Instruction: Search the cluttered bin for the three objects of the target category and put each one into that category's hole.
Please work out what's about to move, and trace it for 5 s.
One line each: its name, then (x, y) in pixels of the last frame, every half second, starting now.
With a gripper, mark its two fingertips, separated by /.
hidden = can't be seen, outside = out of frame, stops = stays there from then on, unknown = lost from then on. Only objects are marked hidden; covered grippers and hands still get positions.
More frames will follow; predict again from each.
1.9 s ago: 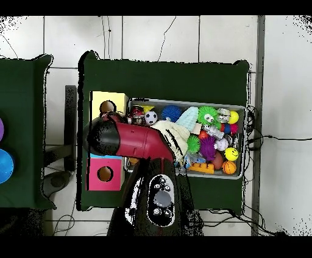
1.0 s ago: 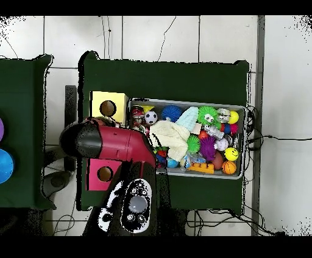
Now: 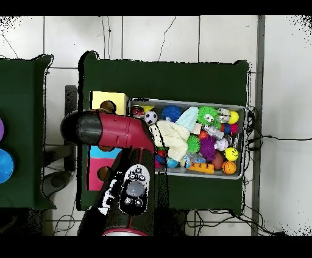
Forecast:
gripper: (110, 115)/(111, 115) (107, 112)/(108, 112) (105, 102)/(106, 102) (110, 93)/(111, 93) (116, 86)/(117, 86) (116, 86)/(117, 86) (110, 86)/(111, 86) (100, 91)/(100, 91) (104, 97)/(104, 97) (108, 96)/(108, 96) (108, 97)/(109, 97)

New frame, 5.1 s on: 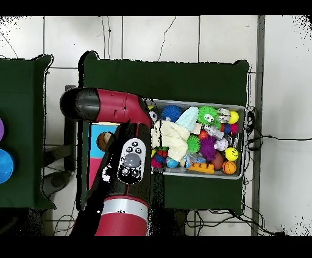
gripper: (108, 97)/(109, 98) (109, 98)/(110, 98) (112, 100)/(112, 100) (112, 100)/(113, 100) (112, 100)/(112, 100) (112, 98)/(112, 98) (111, 97)/(112, 97) (111, 98)/(112, 98) (111, 106)/(112, 106) (111, 107)/(111, 107) (109, 109)/(110, 109)

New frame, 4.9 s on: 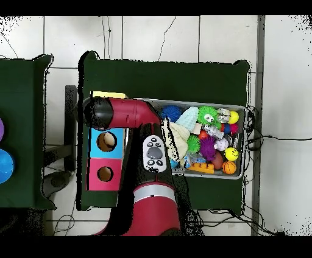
gripper: (109, 108)/(110, 108) (111, 108)/(111, 108) (111, 105)/(114, 105) (108, 104)/(115, 104) (108, 104)/(115, 104) (110, 104)/(110, 104) (110, 104)/(110, 104) (110, 105)/(110, 105) (108, 110)/(108, 110) (108, 110)/(108, 110) (104, 109)/(104, 109)

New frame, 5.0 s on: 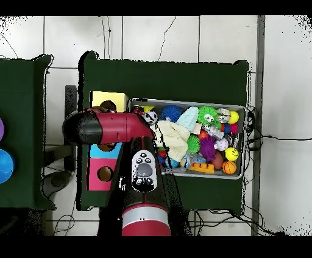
gripper: (104, 109)/(104, 109) (102, 108)/(102, 108) (106, 111)/(106, 111) (125, 109)/(125, 109) (139, 110)/(139, 110) (157, 112)/(157, 112) (165, 116)/(165, 116) (160, 121)/(160, 121) (154, 126)/(154, 126) stops

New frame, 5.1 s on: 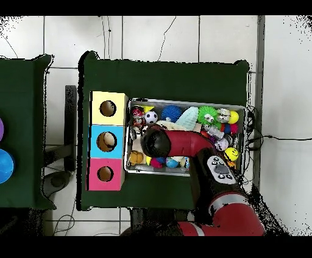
gripper: (154, 126)/(154, 126) (166, 126)/(166, 126) (182, 124)/(182, 124) (190, 115)/(190, 115) (196, 108)/(196, 108) (200, 105)/(200, 105) (186, 106)/(186, 106) (157, 112)/(157, 112) (140, 114)/(140, 114) (138, 114)/(138, 114) (144, 117)/(144, 117)

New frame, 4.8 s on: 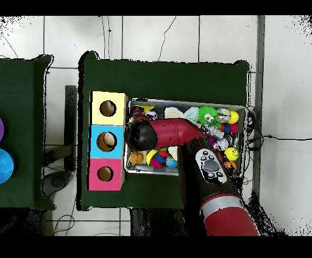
cream towel: (175, 134) (175, 134) (175, 134) (175, 134) (176, 134) (179, 134) (180, 134) (182, 133) (185, 132) stops
small soccer ball: (151, 117) (151, 117) (151, 117) (151, 117) (153, 115) (158, 113) stops
red and brown figurine: (138, 117) (138, 117) (138, 117) (138, 117) (140, 116) (143, 117) stops
gripper: (140, 116)/(140, 116) (147, 118)/(147, 118) (142, 121)/(142, 121) (140, 124)/(140, 124) (154, 123)/(154, 123) (169, 123)/(169, 123) (172, 120)/(172, 120) (175, 119)/(175, 119) (193, 112)/(193, 112) (211, 102)/(211, 102) (213, 98)/(213, 98)

